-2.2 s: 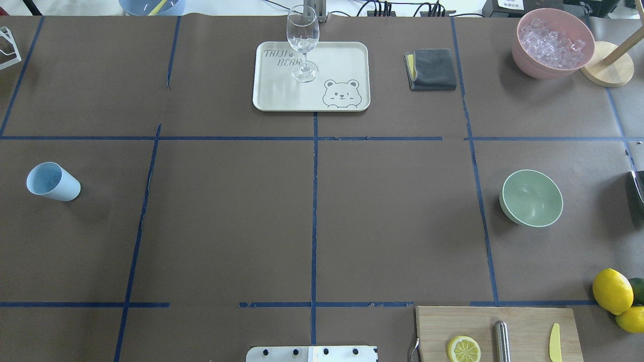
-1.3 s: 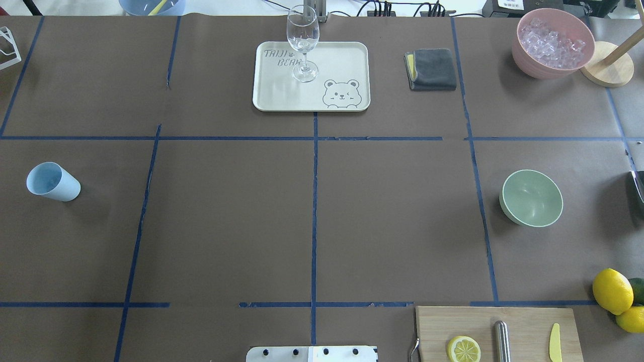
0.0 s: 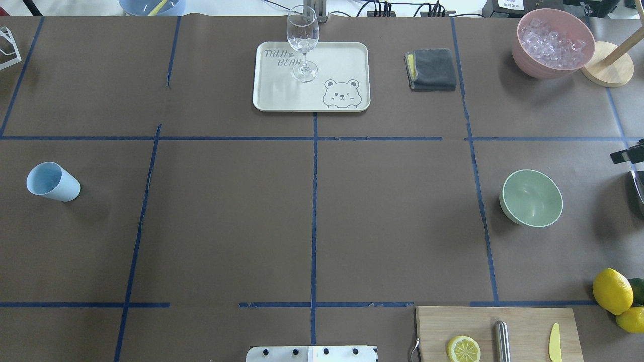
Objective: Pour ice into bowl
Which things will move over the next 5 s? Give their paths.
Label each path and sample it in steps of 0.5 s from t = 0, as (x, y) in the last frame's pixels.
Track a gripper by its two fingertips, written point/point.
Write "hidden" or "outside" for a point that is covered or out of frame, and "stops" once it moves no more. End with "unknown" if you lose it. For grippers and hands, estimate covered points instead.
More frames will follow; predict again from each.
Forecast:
green bowl: (530, 198) (530, 198) (530, 198) (529, 198) (498, 187) (398, 153) (309, 166) (229, 178) (228, 182) (227, 185) (226, 187)
robot's right gripper: (615, 157)/(642, 144) (572, 186)/(595, 172) (541, 188)/(565, 174) (535, 187)/(547, 179) (523, 172)/(524, 171) (417, 147)/(419, 147) (312, 162)/(314, 162) (258, 183)/(259, 183) (248, 182)/(266, 182) (285, 135)/(323, 132) (415, 77)/(450, 70)

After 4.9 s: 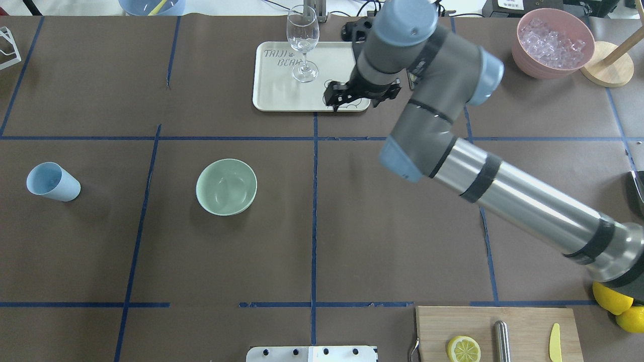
robot's left gripper: outside outside outside outside outside/(0, 131) outside/(38, 167) (5, 181)/(46, 186) (16, 188)/(57, 194) (30, 189)/(70, 194) (31, 190)/(70, 194) (31, 185)/(69, 187)
robot's right gripper: (379, 91)/(414, 85) (531, 58)/(562, 44) outside outside outside stops

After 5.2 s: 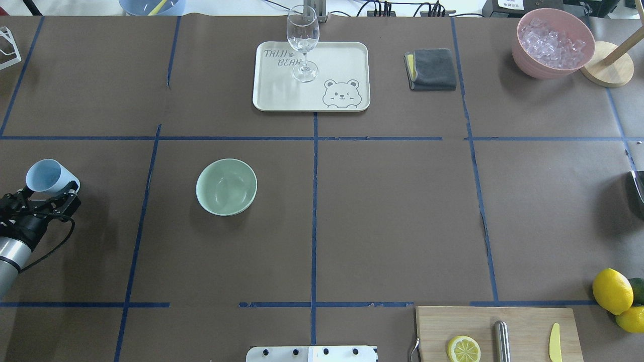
light blue cup: (52, 179) (52, 178) (52, 177) (58, 172) (74, 161) (104, 150) (141, 141) (170, 146) (180, 152) (187, 157) (194, 163)
clear ice cubes: hidden hidden hidden hidden hidden hidden (139, 146) (167, 150) hidden hidden (224, 189)
robot's left gripper: (35, 183)/(73, 184) (38, 179)/(76, 180) (44, 176)/(81, 176) (49, 175)/(82, 175) (68, 165)/(95, 168) (104, 141)/(133, 152) (137, 135)/(164, 150) (155, 131)/(176, 150) (173, 136)/(185, 156) (182, 137)/(184, 155) (196, 146)/(188, 161)

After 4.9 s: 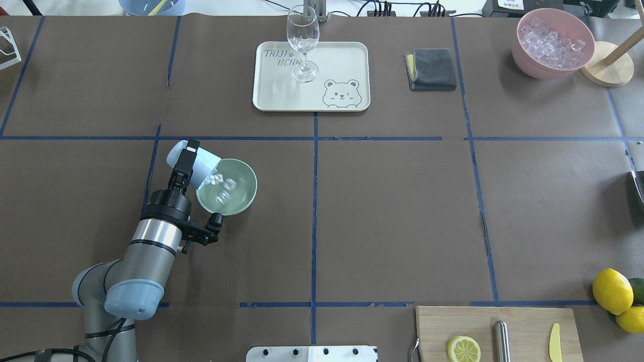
light blue cup: (193, 163) (195, 165) (196, 160) (195, 160) (193, 160) (184, 158) (113, 152) (57, 157) (34, 164) (26, 166) (38, 173)
robot's left gripper: (193, 144)/(188, 160) (198, 149)/(188, 161) (198, 142)/(190, 156) (195, 139)/(208, 158) (210, 153)/(236, 169) (189, 160)/(214, 165) (114, 151)/(139, 152) (58, 163)/(82, 161) (30, 163)/(55, 160) (27, 165)/(53, 163) (41, 173)/(67, 172)

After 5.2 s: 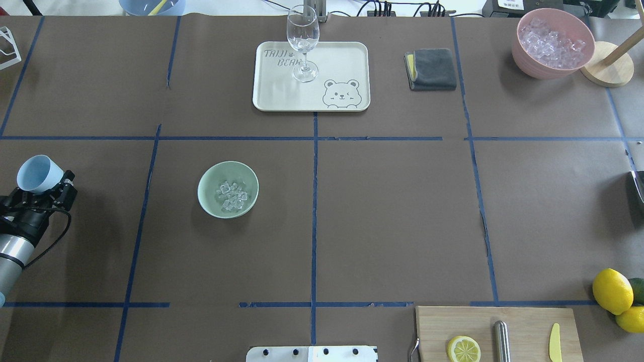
light blue cup: (42, 175) (49, 178) (52, 182) stops
robot's left gripper: (44, 174)/(69, 173) (39, 178)/(74, 176) (37, 177)/(72, 177) (30, 169)/(66, 174) (3, 137)/(44, 147) outside outside outside outside outside outside
robot's right gripper: outside outside outside outside outside outside outside outside outside (568, 103)/(600, 95) (427, 114)/(462, 106)

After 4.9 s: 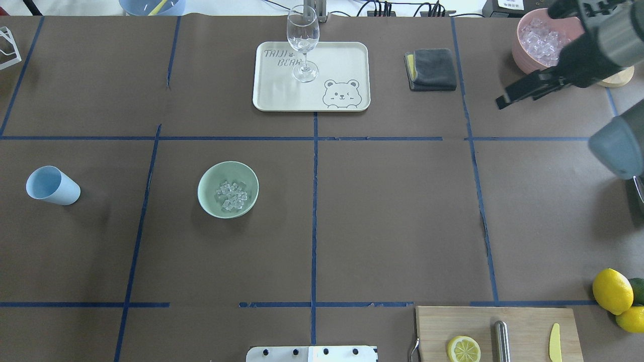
green bowl: (228, 189) (228, 189) (228, 189) (228, 189) (226, 189) (228, 182) (267, 129) (363, 105) (467, 121) (553, 152) (575, 175)
clear ice cubes: (231, 195) (231, 195) (231, 195) (231, 195) (230, 195) (232, 189) (267, 138) (358, 115) (459, 129) (541, 158) (563, 181)
robot's right gripper: (461, 108)/(494, 100) (337, 132)/(376, 127) (259, 154)/(299, 153) (252, 180)/(286, 177) (254, 188)/(268, 187) (254, 183)/(256, 182) (297, 130)/(299, 130) (391, 102)/(392, 102) (497, 113)/(498, 112) (574, 148)/(575, 147) (590, 169)/(591, 169)

